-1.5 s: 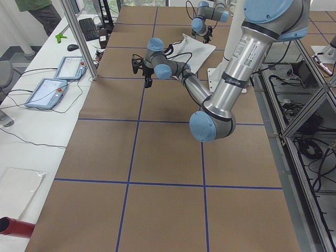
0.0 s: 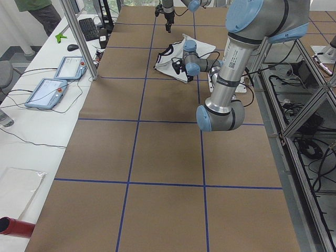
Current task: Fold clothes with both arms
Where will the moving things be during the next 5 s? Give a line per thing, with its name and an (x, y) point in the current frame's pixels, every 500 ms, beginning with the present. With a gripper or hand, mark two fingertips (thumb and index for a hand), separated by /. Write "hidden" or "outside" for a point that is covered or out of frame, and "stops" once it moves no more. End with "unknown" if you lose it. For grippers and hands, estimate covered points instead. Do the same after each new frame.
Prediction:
white shirt with black trim: (185, 57) (185, 57) (185, 57) (185, 57) (185, 57) (183, 59) (182, 62) (180, 65) (170, 70) (162, 73) (158, 75)
robot's left gripper: (188, 82)/(183, 73) (187, 83)/(182, 74) (187, 82)/(183, 75) (188, 83)/(184, 76) (187, 83)/(185, 79) (188, 81)/(187, 81) (185, 80)/(185, 80) (166, 84)/(166, 84) (145, 86)/(145, 85) (130, 87)/(130, 87) (121, 84)/(121, 84)
robot's right gripper: (170, 33)/(173, 24) (168, 33)/(171, 26) (167, 33)/(170, 25) (167, 33)/(170, 25) (167, 33)/(170, 25) (167, 32)/(170, 25) (166, 32)/(169, 25) (163, 33)/(166, 26) stops

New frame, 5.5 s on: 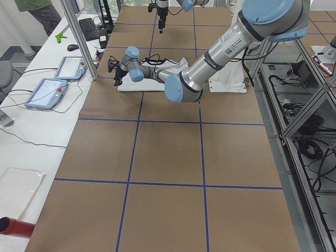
robot's left gripper: (116, 86)/(116, 81) (116, 88)/(117, 78) (130, 89)/(131, 79) (143, 82)/(144, 71) (144, 82)/(145, 71) (145, 83)/(145, 71) (146, 83)/(147, 72) stops
robot's right gripper: (161, 34)/(164, 29) (163, 39)/(165, 33) (167, 50)/(167, 43) (173, 62)/(171, 54) (177, 66)/(174, 58) (178, 68)/(175, 60) (178, 68)/(175, 60) (178, 67)/(175, 59) (179, 61)/(176, 53) (179, 57)/(176, 50) (171, 63)/(168, 55)

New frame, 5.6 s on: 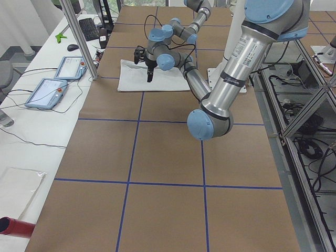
robot's left gripper: (149, 82)/(150, 71) (148, 83)/(149, 71) (148, 82)/(149, 71) (154, 81)/(154, 70) (158, 80)/(158, 68) (159, 77)/(158, 65) (159, 76)/(159, 65) (160, 78)/(159, 66) (174, 82)/(171, 71) (189, 88)/(184, 79) (191, 93)/(187, 84)
robot's right gripper: (165, 67)/(163, 60) (164, 65)/(161, 57) (160, 58)/(158, 50) (160, 53)/(157, 46) (155, 59)/(152, 52) (147, 65)/(145, 58) (145, 64)/(143, 56) (144, 62)/(142, 54) (151, 57)/(149, 51) (160, 52)/(158, 47) (162, 50)/(160, 45)

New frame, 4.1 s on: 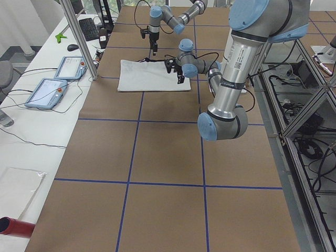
robot's left gripper: (178, 84)/(175, 73) (190, 90)/(186, 81) (191, 93)/(187, 85) (190, 91)/(188, 85) (190, 91)/(187, 86) (189, 90)/(188, 87) (188, 87)/(188, 87) (187, 84)/(187, 83) stops
robot's right gripper: (154, 56)/(152, 50) (161, 51)/(159, 46) (162, 50)/(161, 45) (162, 50)/(160, 45) (162, 50)/(160, 45) (162, 50)/(160, 45) (162, 49)/(160, 45) (165, 51)/(165, 46) (174, 59)/(178, 54) (184, 65)/(189, 59) (185, 66)/(190, 60)

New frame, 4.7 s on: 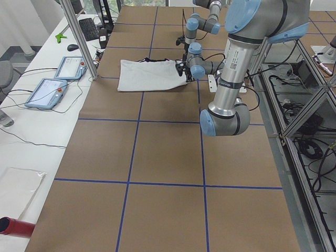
white shirt with black trim: (153, 75) (153, 75) (153, 75) (154, 75) (155, 75) (160, 74) (166, 74) (172, 73) (169, 74) (166, 75) (164, 76)
human hand on the right: outside outside outside outside outside outside outside outside outside (56, 10)/(59, 13) (39, 20)/(42, 23)
robot's left gripper: (188, 82)/(187, 81) (188, 82)/(187, 81) (188, 82)/(188, 81) (188, 81)/(188, 81) (188, 81)/(188, 81) (189, 79)/(189, 79) (198, 71)/(198, 71) (206, 65)/(206, 65) (199, 65)/(198, 64) (181, 68)/(181, 68) (166, 72)/(165, 72)
robot's right gripper: (185, 65)/(190, 60) (185, 67)/(189, 61) (184, 68)/(189, 62) (185, 68)/(188, 63) (186, 66)/(187, 65) (186, 64)/(187, 63) (194, 56)/(194, 56) (200, 48)/(201, 48) (189, 48)/(189, 48) (174, 49)/(175, 48) (166, 53)/(167, 53)

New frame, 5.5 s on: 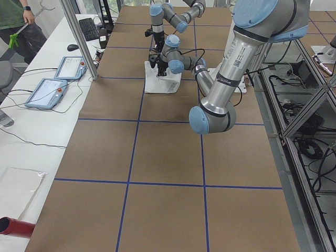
green-handled reacher stick: (26, 26) (29, 16) (23, 19) (23, 18) (23, 15) (22, 11) (21, 7) (15, 12) (11, 15) (13, 16) (23, 20)
human hand on the left: outside outside outside outside outside outside outside outside (10, 18)/(12, 21) (12, 16)/(15, 19) (17, 22)/(19, 25)
human hand on the right: (26, 22)/(29, 24) (32, 20)/(36, 23) (24, 19)/(27, 23) (13, 15)/(17, 19) (7, 11)/(10, 16) (5, 11)/(8, 15) (3, 11)/(6, 15) (6, 12)/(9, 16) (10, 11)/(13, 15) (13, 11)/(16, 15) (20, 17)/(23, 21)
robot's left gripper: (159, 76)/(159, 75) (155, 77)/(155, 75) (151, 81)/(148, 72) (153, 84)/(152, 72) (159, 89)/(158, 76) (166, 91)/(164, 78) (169, 87)/(167, 75) (173, 87)/(172, 75) (178, 87)/(175, 75) (181, 89)/(179, 77) (184, 89)/(182, 77)
robot's right gripper: (162, 57)/(162, 57) (155, 57)/(159, 54) (151, 54)/(159, 50) (147, 47)/(154, 43) (146, 37)/(151, 32) (146, 32)/(150, 27) stops

